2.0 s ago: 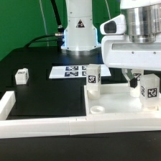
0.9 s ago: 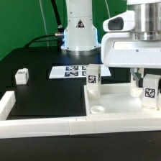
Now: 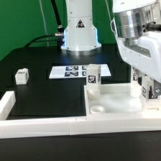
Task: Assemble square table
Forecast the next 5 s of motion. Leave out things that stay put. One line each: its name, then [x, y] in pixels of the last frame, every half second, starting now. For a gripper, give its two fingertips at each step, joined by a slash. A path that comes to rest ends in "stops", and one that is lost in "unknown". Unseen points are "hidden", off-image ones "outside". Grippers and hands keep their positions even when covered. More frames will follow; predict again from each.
white table leg with tags: [151, 93] [151, 93] [151, 93] [148, 92] [149, 93] [150, 93] [150, 93] [151, 93] [149, 93] [149, 93] [151, 94]
gripper: [144, 85]/[155, 93] [138, 89]/outside [131, 93]/outside [140, 91]/[154, 90] [141, 89]/[151, 92] [145, 87]/[149, 93] [140, 87]/outside [131, 92]/outside [138, 92]/[158, 92] [141, 90]/[154, 92] [145, 89]/[148, 95]

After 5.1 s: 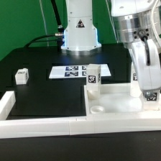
white table leg with tags: [151, 94] [150, 94] [150, 94] [150, 94] [151, 94] [151, 94] [150, 94] [149, 94] [147, 94] stops
gripper: [147, 89]/[148, 95] [144, 86]/[153, 97] [138, 88]/outside [139, 91]/outside [145, 91]/[158, 94] [148, 89]/[152, 95] [150, 89]/[148, 95] [149, 86]/[146, 99] [150, 66]/[149, 78] [150, 68]/[149, 80] [111, 54]/[116, 61]

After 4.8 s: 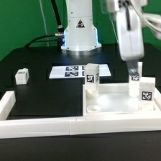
gripper: [132, 63]/[134, 73] [106, 55]/[117, 60] [81, 59]/[101, 61] [37, 63]/[61, 61] [33, 66]/[59, 62] [3, 76]/[27, 72] [6, 80]/[30, 75] [8, 78]/[31, 74] [7, 78]/[28, 75] [7, 78]/[28, 75] [8, 73]/[28, 70]

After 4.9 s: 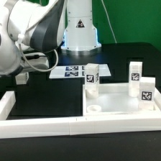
white table leg with tags: [22, 76] [22, 76] [22, 76] [25, 72] [30, 59] [30, 50] [41, 51] [54, 53] [67, 54] [77, 66] [86, 78]
gripper: [8, 73]/[28, 70] [11, 75]/[31, 72] [17, 74]/[26, 73] [17, 74]/[26, 73] [25, 51]/[34, 49] [24, 48]/[34, 46] [44, 41]/[56, 41] [46, 41]/[59, 41] [61, 52]/[75, 52] [85, 63]/[100, 63] [84, 68]/[98, 68]

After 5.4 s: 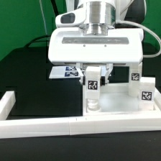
white table leg with tags: [147, 94] [147, 94] [147, 93] [147, 93] [147, 93] [147, 93] [147, 93] [147, 93] [148, 93] [149, 92] [151, 94]
white table leg with tags: [93, 87] [93, 89] [93, 92] [93, 93] [93, 93] [93, 93] [93, 93] [93, 93] [95, 93] [96, 93] [97, 94]
gripper: [87, 84]/[101, 85] [88, 88]/[102, 88] [89, 88]/[103, 89] [81, 88]/[111, 89] [81, 88]/[111, 89] [70, 75]/[100, 75] [79, 79]/[111, 78] [78, 90]/[109, 89] [86, 90]/[100, 90] [86, 90]/[97, 92] [86, 90]/[90, 94]

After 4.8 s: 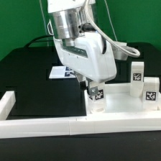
gripper: [85, 90]/[92, 94] [87, 89]/[91, 94] [89, 86]/[111, 92] [83, 90]/[114, 90] [86, 91]/[107, 91] [89, 90]/[101, 92] [91, 90]/[94, 95] [91, 88]/[101, 96] [80, 90]/[105, 94] [80, 91]/[110, 91] [89, 91]/[102, 92]

